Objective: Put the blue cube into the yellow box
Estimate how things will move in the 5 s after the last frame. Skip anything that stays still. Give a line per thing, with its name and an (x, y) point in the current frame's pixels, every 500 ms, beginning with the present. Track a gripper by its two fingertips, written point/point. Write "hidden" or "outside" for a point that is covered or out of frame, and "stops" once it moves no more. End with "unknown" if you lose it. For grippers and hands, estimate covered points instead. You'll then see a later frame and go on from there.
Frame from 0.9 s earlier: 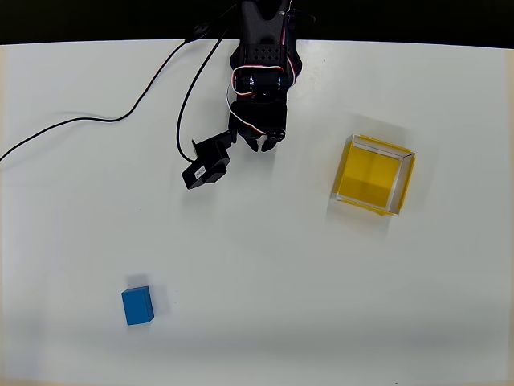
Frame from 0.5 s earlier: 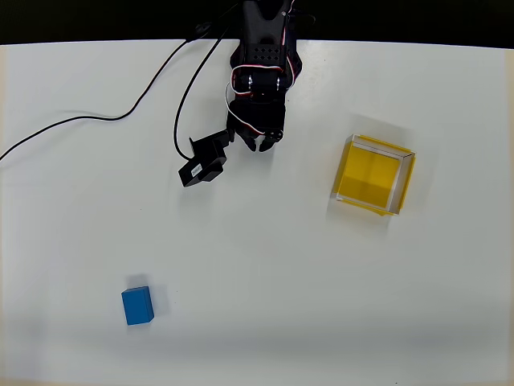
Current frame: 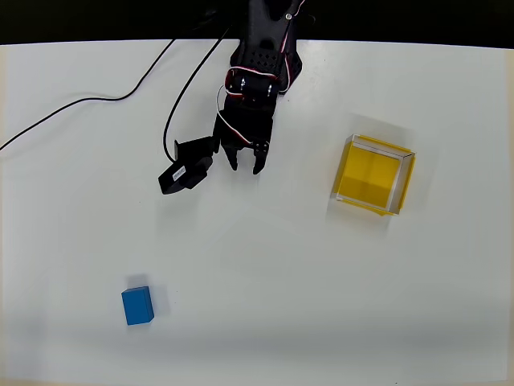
blue cube: (137, 306) (137, 306) (137, 306) (137, 306) (137, 306) (138, 306) (137, 306) (135, 304) (176, 294) (284, 272) (374, 243)
gripper: (234, 171)/(248, 174) (185, 212)/(220, 230) (123, 249)/(155, 273) (100, 272)/(138, 301) (110, 297)/(149, 323) (119, 302)/(157, 325) (120, 301)/(144, 316) (118, 300)/(136, 310) (154, 304)/(173, 312) (268, 305)/(293, 304) (362, 258)/(386, 246)

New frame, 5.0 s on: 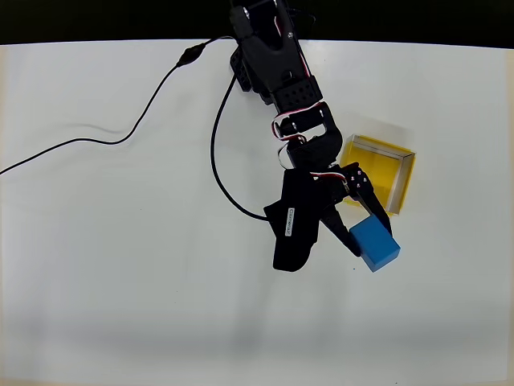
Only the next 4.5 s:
blue cube: (374, 243) (399, 204) (385, 183) (377, 186) (375, 186) (378, 177) (378, 166) stops
gripper: (362, 258)/(386, 246) (395, 216)/(414, 200) (372, 189)/(391, 177) (363, 192)/(383, 181) (365, 193)/(384, 183) (368, 191)/(390, 178) (368, 218)/(384, 209) (272, 245)/(272, 245) (247, 193)/(247, 193) (252, 158)/(252, 158)

